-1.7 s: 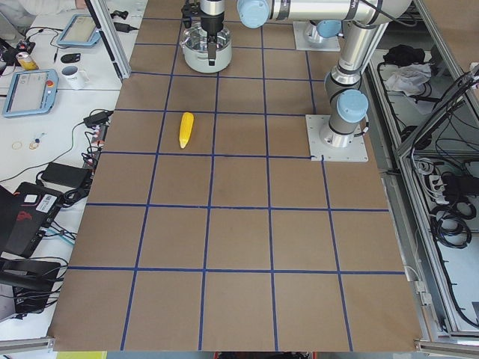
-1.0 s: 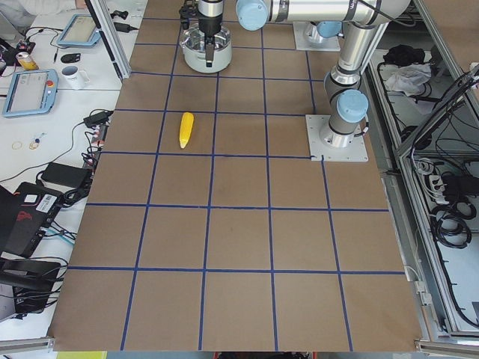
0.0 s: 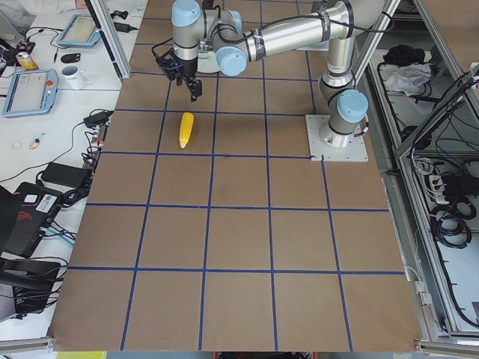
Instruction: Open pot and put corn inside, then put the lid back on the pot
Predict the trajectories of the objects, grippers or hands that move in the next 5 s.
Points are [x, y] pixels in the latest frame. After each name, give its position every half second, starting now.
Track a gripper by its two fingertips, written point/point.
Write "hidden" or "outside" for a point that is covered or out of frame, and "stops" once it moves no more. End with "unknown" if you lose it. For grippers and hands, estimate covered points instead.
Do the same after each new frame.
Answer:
yellow corn cob: [186, 129] [186, 129] [186, 129] [186, 129] [186, 129] [186, 129] [186, 129] [186, 128] [185, 114] [185, 79] [188, 53]
glass pot lid: [206, 36] [206, 36] [206, 36] [206, 36] [206, 36] [206, 36] [203, 29] [206, 13] [210, 1] hidden hidden
robot's left gripper: [194, 101]/[180, 86] [189, 110]/[170, 101] [185, 123]/[164, 118] [187, 127]/[167, 125] [188, 126]/[169, 126] [191, 124]/[172, 125] [197, 128]/[178, 129] [193, 129]/[183, 130] [189, 121]/[180, 122] [185, 88]/[178, 87] [191, 50]/[184, 47]
robot's right gripper: [206, 24]/[210, 14] [207, 32]/[211, 21] [205, 35]/[209, 24] [204, 35]/[208, 25] [205, 35]/[207, 27] [205, 35]/[207, 29] [202, 29]/[204, 23] [204, 6]/[205, 0] outside outside outside

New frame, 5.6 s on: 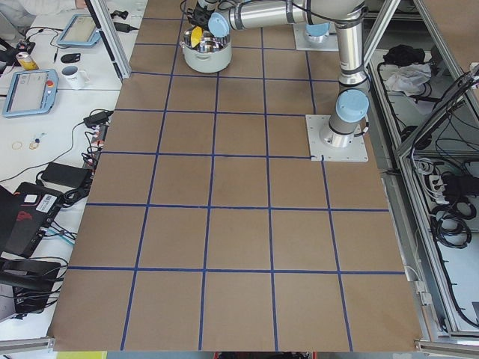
yellow corn cob: [197, 34] [200, 36] [203, 39] [205, 41] [204, 42] stops
robot's left gripper: [200, 34]/[194, 31] [205, 34]/[199, 31] [208, 37]/[202, 35] [209, 38]/[202, 36] [212, 35]/[200, 32] [214, 29]/[197, 22] [211, 26]/[196, 13] [198, 45]/[185, 29] [195, 66]/[182, 51] [204, 71]/[195, 58] [211, 73]/[202, 61]
robot's right gripper: outside outside outside outside outside outside outside outside [205, 5]/[206, 0] [203, 18]/[205, 13] [200, 26]/[202, 21]

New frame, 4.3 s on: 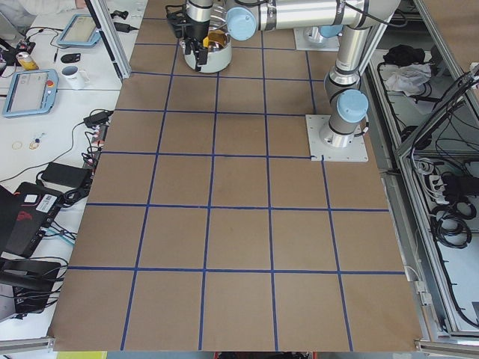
glass pot lid: [207, 17] [205, 25] [203, 32] [204, 34] stops
robot's left gripper: [197, 71]/[188, 56] [210, 72]/[202, 59] [213, 73]/[204, 61] [215, 75]/[207, 63] [213, 71]/[208, 56] [215, 67]/[210, 53] stops
robot's right gripper: [203, 13]/[205, 8] [201, 23]/[203, 18] [200, 27]/[203, 22] [201, 29]/[204, 24] [202, 30]/[205, 25] [202, 31]/[205, 26] [203, 32]/[206, 27] [204, 32]/[206, 27] [203, 33]/[207, 27] [201, 30]/[206, 22] [204, 1]/outside

